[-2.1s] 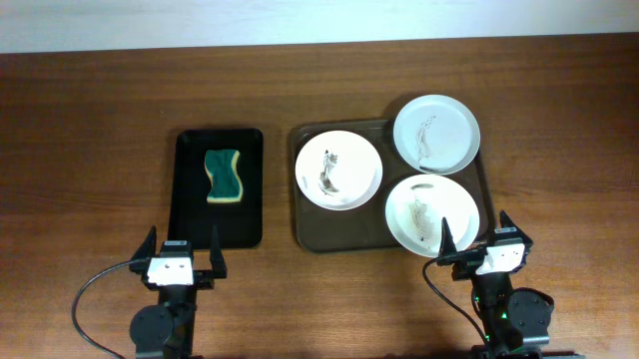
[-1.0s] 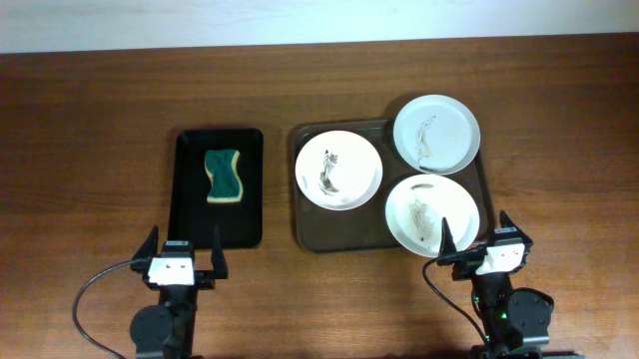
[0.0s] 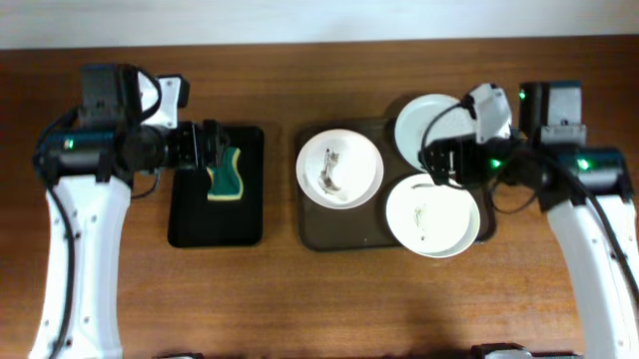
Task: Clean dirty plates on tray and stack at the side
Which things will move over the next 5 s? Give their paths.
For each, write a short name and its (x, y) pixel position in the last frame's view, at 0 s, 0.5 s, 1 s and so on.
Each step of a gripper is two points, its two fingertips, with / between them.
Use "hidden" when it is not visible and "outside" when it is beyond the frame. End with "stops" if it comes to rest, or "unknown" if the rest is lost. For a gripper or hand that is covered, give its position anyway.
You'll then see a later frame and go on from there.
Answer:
green and yellow sponge: (224, 177) (224, 177) (226, 177) (242, 141) (306, 156) (342, 160) (328, 168) (339, 160) (346, 156) (326, 142) (272, 108)
pinkish white plate: (338, 170) (338, 170) (338, 170) (338, 170) (337, 166) (338, 163) (339, 163) (335, 165) (337, 165) (343, 167) (355, 172)
robot's left gripper: (173, 148)/(225, 144) (207, 169)/(235, 166) (222, 173)/(231, 172) (231, 125)/(231, 125) (314, 117)/(314, 117) (355, 158)/(355, 158) (321, 161)/(321, 161) (356, 144)/(356, 144) (338, 170)/(338, 170) (314, 151)/(314, 151) (259, 94)/(259, 94)
robot's right gripper: (418, 156)/(463, 147) (375, 140)/(406, 144) (376, 140)/(408, 144) (374, 161)/(388, 164) (375, 171)/(375, 171) (378, 173)/(378, 173) (375, 172)/(375, 172) (377, 169)/(378, 169) (376, 170)/(376, 170) (376, 171)/(376, 171) (398, 157)/(398, 157)

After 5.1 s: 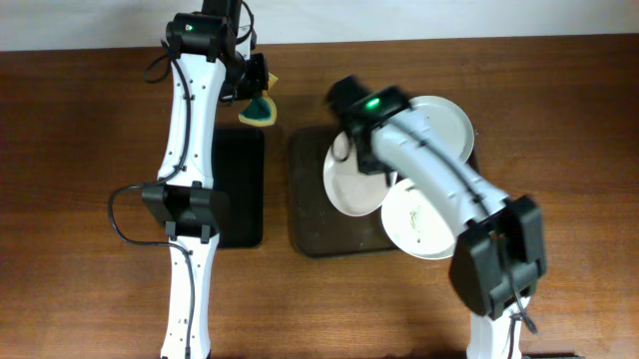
green and yellow sponge: (261, 102) (261, 102) (269, 104) (280, 110) (297, 124) (313, 138) (324, 147) (334, 156) (307, 129) (288, 108) (281, 108)
pinkish white plate: (357, 174) (375, 126) (466, 157) (539, 181) stops
cream white plate: (427, 217) (427, 217) (427, 217) (420, 214) (384, 196) (349, 179) (343, 170) (345, 164) (353, 175) (376, 182) (455, 166)
robot's left gripper: (259, 93)/(259, 93) (259, 93)/(259, 93) (275, 98)/(275, 98) (282, 99)/(282, 99) (283, 100)/(283, 100) (305, 117)/(305, 117) (338, 164)/(338, 164) (337, 150)/(337, 150) (337, 147)/(337, 147) (283, 95)/(283, 95) (280, 96)/(280, 96)
robot's right gripper: (397, 160)/(397, 160) (414, 136)/(414, 136) (608, 193)/(608, 193) (487, 193)/(506, 201) (455, 223)/(455, 223) (384, 184)/(384, 184) (384, 181)/(384, 181) (384, 177)/(384, 177) (380, 180)/(380, 180) (412, 185)/(412, 185) (438, 165)/(438, 165)

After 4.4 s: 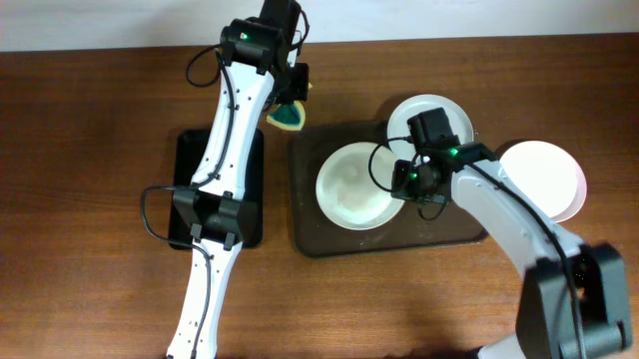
green and yellow sponge: (290, 108) (283, 108) (279, 109) (279, 109) (279, 109) (330, 144) (367, 171) (352, 165) (355, 164) (363, 164) (345, 142)
cream white plate: (360, 185) (439, 169) (495, 163) (518, 171) (541, 178) stops
pale blue plate: (430, 135) (430, 135) (424, 140) (408, 154) (392, 168) (384, 170) (375, 173) (365, 173) (365, 172) (366, 171) (383, 166)
robot's left gripper: (290, 96)/(290, 96) (280, 95)/(280, 95) (280, 98)/(280, 98) (280, 97)/(280, 97) (280, 98)/(280, 98) (326, 116)/(326, 116) (400, 182)/(400, 182) (359, 145)/(359, 145) (374, 152)/(374, 152) (340, 142)/(340, 142) (351, 116)/(351, 116)
robot's right gripper: (405, 189)/(406, 189) (426, 159)/(426, 159) (615, 216)/(615, 216) (469, 133)/(494, 144) (435, 177)/(435, 177) (413, 168)/(413, 168) (417, 172)/(417, 172) (406, 174)/(406, 174) (405, 181)/(405, 181) (402, 179)/(402, 179) (407, 185)/(407, 185)

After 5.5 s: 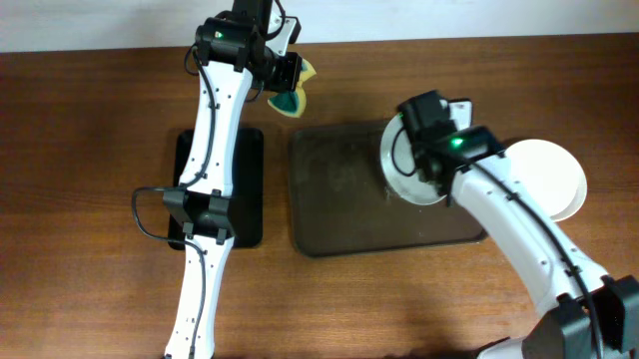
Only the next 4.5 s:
green and yellow sponge: (292, 90) (254, 100) (224, 81) (215, 104) (224, 164) (227, 179) stops
pale blue plate: (419, 158) (445, 141) (510, 166) (541, 179) stops
robot's left gripper: (295, 81)/(295, 81) (261, 93)/(261, 93) (227, 79)/(227, 79) (218, 136)/(218, 136) (193, 167)/(239, 162) (167, 114)/(221, 104) (167, 114)/(221, 105) (167, 114)/(221, 105) (125, 124)/(191, 126) (159, 225)/(216, 229)
robot's right gripper: (461, 159)/(461, 159) (475, 149)/(475, 149) (591, 213)/(594, 217) (530, 155)/(563, 176) (526, 158)/(564, 181) (478, 184)/(536, 185) (439, 213)/(493, 202) (436, 222)/(487, 212) stops

